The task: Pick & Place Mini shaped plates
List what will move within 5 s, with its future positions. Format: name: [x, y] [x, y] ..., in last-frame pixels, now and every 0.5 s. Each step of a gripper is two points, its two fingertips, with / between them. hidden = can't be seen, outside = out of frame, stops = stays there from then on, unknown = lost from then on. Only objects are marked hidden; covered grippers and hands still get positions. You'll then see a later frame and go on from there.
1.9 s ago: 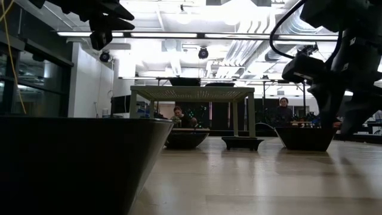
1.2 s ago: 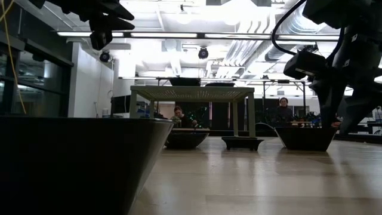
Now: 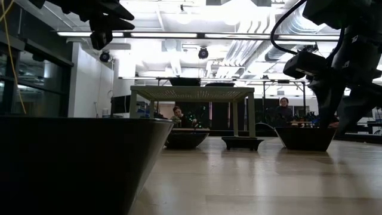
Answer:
black square bowl: [306, 139] [306, 139] [305, 139] [297, 121] [287, 98] [261, 53] [230, 29] [206, 37] [187, 53] [183, 48] [183, 65]
robot's right gripper: [324, 130]/[338, 135] [327, 131]/[334, 133] [333, 132]/[333, 133] [333, 132]/[333, 132] [321, 102]/[321, 102] [282, 47]/[282, 47] [250, 24]/[250, 24] [216, 40]/[216, 40] [197, 57]/[197, 57] [196, 48]/[196, 48] [198, 62]/[198, 62]

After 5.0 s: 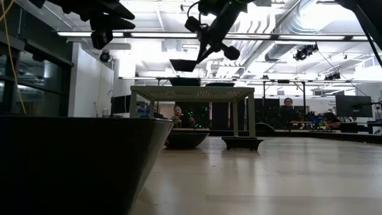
black square bowl: [183, 65] [185, 75] [182, 78] [181, 80] stops
robot's right gripper: [198, 62]/[198, 62] [200, 71]/[200, 71] [196, 74]/[196, 74] [196, 74]/[199, 76] [205, 54]/[209, 56] [258, 40]/[262, 41] [280, 68]/[285, 70] [275, 107]/[282, 111] [267, 119]/[283, 128] [254, 131]/[270, 141] [252, 135]/[266, 144]

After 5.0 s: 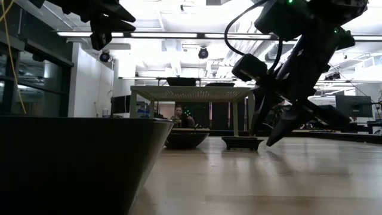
black footed rectangular mini plate: [242, 143] [242, 143] [242, 143] [241, 143] [241, 143] [255, 143] [251, 143] [245, 141] [235, 105] [234, 73] [236, 38]
robot's left gripper: [134, 29]/[135, 21] [134, 29]/[134, 21] [135, 29]/[135, 22] [135, 29]/[135, 22] [135, 29]/[135, 22] [134, 29]/[134, 22] [133, 30]/[133, 22] [133, 30]/[133, 22] [133, 30]/[133, 22] [136, 27]/[137, 19] [146, 13]/[146, 6]
robot's right gripper: [252, 135]/[266, 144] [254, 137]/[266, 144] [254, 137]/[264, 143] [247, 145]/[257, 151] [258, 144]/[268, 150] [266, 141]/[274, 146] [269, 143]/[270, 143] [262, 136]/[262, 136] [253, 104]/[253, 104] [247, 73]/[247, 73] [249, 40]/[249, 40]

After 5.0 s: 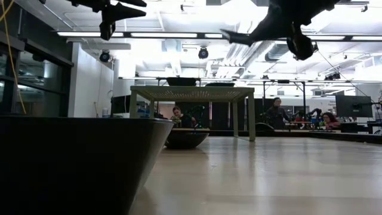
black footed rectangular mini plate: [236, 38] [233, 8] [232, 5] [226, 7] [220, 9] [216, 12] [216, 13] [214, 13] [213, 13] [212, 13] [210, 12]
robot's left gripper: [146, 13]/[146, 6] [160, 13]/[161, 6] [162, 2]/outside [159, 3]/outside [173, 5]/outside [181, 12]/[189, 2] [197, 10]/[205, 1] [198, 10]/[206, 1] [197, 10]/[206, 1] [196, 13]/[205, 4] [191, 21]/[201, 13]
robot's right gripper: [249, 40]/[249, 40] [244, 13]/[244, 13] [242, 10]/[242, 10] [224, 11]/[224, 11] [224, 8]/[224, 8] [224, 12]/[224, 12] [225, 13]/[225, 13] [222, 12]/[222, 12] stops

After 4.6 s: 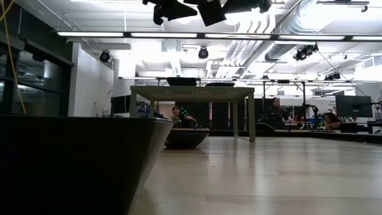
black footed rectangular mini plate: [211, 13] [209, 11] [205, 11] [204, 12] [204, 12] [203, 11] [203, 11] [202, 12] [193, 13] [172, 27] [152, 47]
robot's left gripper: [196, 14]/[206, 5] [191, 21]/[201, 12] [189, 23]/[200, 13] [188, 24]/[199, 14] [191, 22]/[196, 16] [194, 19]/[196, 17] [195, 18]/[195, 18] [195, 19]/[195, 19] [188, 19]/[188, 19] [164, 33]/[164, 33] [142, 52]/[142, 52]
robot's right gripper: [220, 13]/[220, 13] [218, 11]/[218, 11] [214, 10]/[214, 10] [214, 10]/[214, 10] [213, 9]/[213, 9] [212, 9]/[212, 9] [212, 9]/[212, 9] [210, 10]/[213, 10] [223, 9]/[231, 9] [243, 17]/[250, 17] [261, 33]/[268, 34]

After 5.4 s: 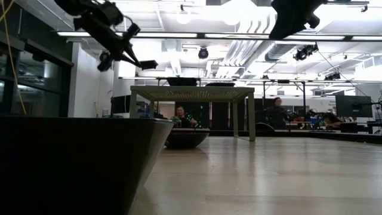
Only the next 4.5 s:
black footed rectangular mini plate: [148, 64] [150, 73] [152, 79] [153, 79] [154, 79] [155, 79] [157, 82] stops
robot's left gripper: [141, 66]/[141, 66] [141, 73]/[141, 73] [144, 78]/[144, 78] [144, 77]/[144, 77] [140, 78]/[140, 78] [145, 78]/[145, 78] [147, 80]/[147, 80] stops
robot's right gripper: [270, 39]/[276, 40] [277, 39]/[283, 40] stops

